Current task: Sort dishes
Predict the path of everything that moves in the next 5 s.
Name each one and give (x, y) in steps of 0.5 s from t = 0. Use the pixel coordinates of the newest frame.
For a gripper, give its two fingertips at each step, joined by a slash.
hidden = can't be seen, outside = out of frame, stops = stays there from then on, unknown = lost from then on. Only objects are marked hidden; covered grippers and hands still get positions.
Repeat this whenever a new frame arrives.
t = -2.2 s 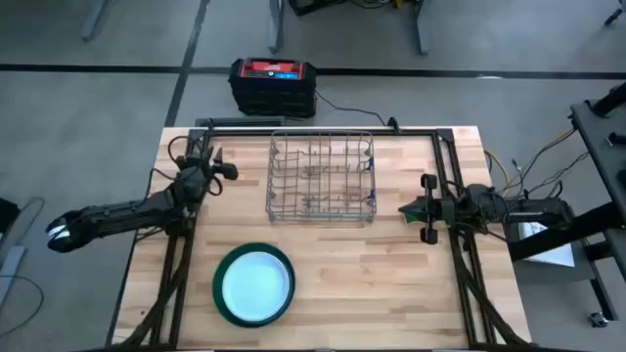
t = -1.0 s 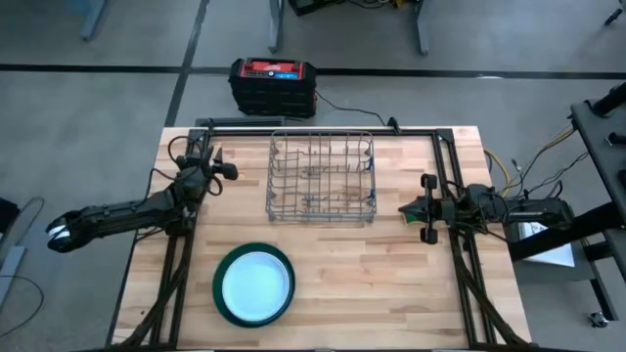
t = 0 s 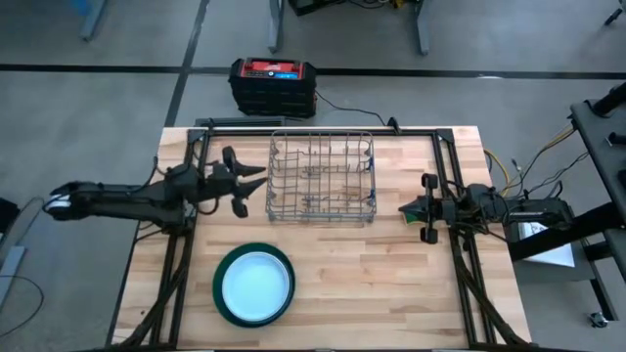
robot's left gripper: (268, 170)/(270, 178) (270, 187)/(270, 195) (254, 220)/(255, 225) (229, 244)/(232, 249) (233, 262)/(233, 270) stops

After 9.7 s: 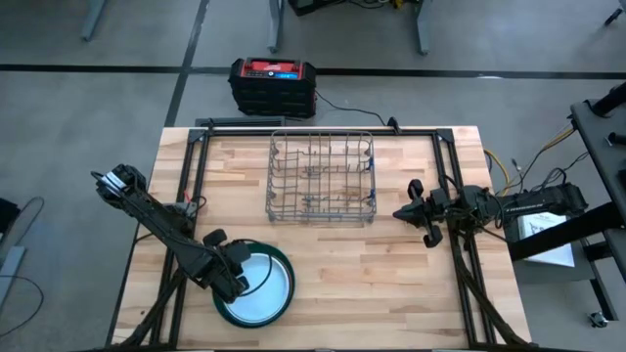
light blue plate: (252, 287) (251, 287) (250, 287) (249, 283) (249, 279) (250, 274) (251, 269) (252, 256) (243, 231) (238, 220) (238, 218)
robot's left gripper: (237, 257)/(240, 264) (238, 260)/(239, 261) (238, 260)/(238, 260) (239, 255)/(239, 255) (239, 251)/(239, 251) (238, 248)/(238, 248) (237, 246)/(237, 246) (239, 244)/(239, 244) (237, 250)/(237, 250) (230, 243)/(230, 243) (230, 217)/(230, 217)

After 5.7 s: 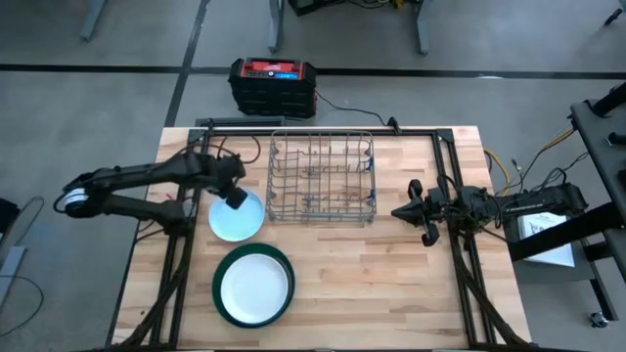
light blue plate: (237, 215) (237, 215) (237, 215) (237, 215) (237, 215) (232, 216) (228, 217) (228, 218) (235, 218) (242, 218) (238, 196)
robot's left gripper: (226, 186)/(229, 188) (222, 179)/(229, 184) (226, 189)/(231, 195) (229, 189)/(233, 195) (228, 190)/(233, 195) (228, 192)/(233, 197) (229, 191)/(234, 195) (229, 189)/(233, 194) (229, 195)/(233, 200) (230, 197)/(231, 198) (221, 185)/(221, 185)

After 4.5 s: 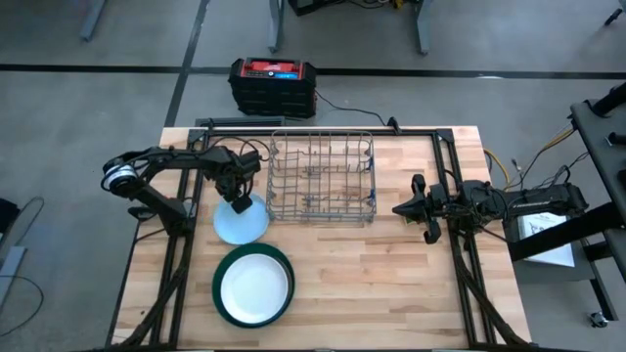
light blue plate: (242, 218) (238, 196) (235, 175) (231, 149) (249, 112) (281, 104) (313, 113) (339, 120) (347, 131) (350, 139) (350, 141)
robot's left gripper: (230, 197)/(231, 198) (221, 185)/(221, 185) (212, 161)/(212, 161) (210, 129)/(210, 129) (205, 91)/(205, 91) (262, 81)/(262, 81) (297, 89)/(297, 89) (324, 95)/(324, 95) (337, 106)/(337, 106) (342, 112)/(342, 112) (342, 116)/(342, 116)

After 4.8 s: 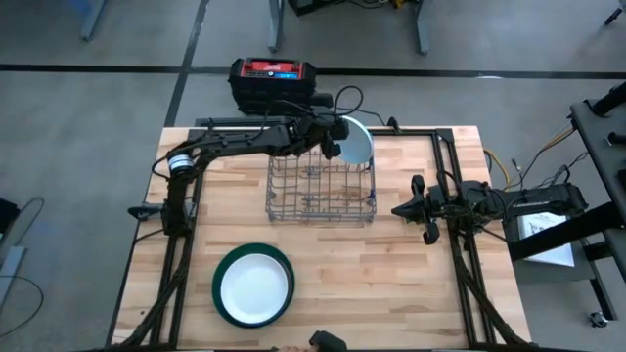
robot's left gripper: (343, 114)/(343, 114) (340, 118)/(340, 118) (338, 119)/(338, 123) (330, 122)/(331, 129) (331, 118)/(333, 128) (322, 134)/(323, 144) (295, 209)/(294, 218) (269, 248)/(268, 257) (249, 264)/(251, 272) (238, 262)/(242, 270) (224, 275)/(228, 282)
robot's right gripper: (391, 211)/(391, 211) (391, 211)/(391, 211) (391, 211)/(391, 211) (391, 211)/(391, 211) (391, 211)/(391, 211) (392, 211)/(392, 211) (393, 204)/(393, 204) (394, 204)/(394, 204) (390, 207)/(390, 207) (358, 215)/(358, 215) (328, 241)/(328, 241)

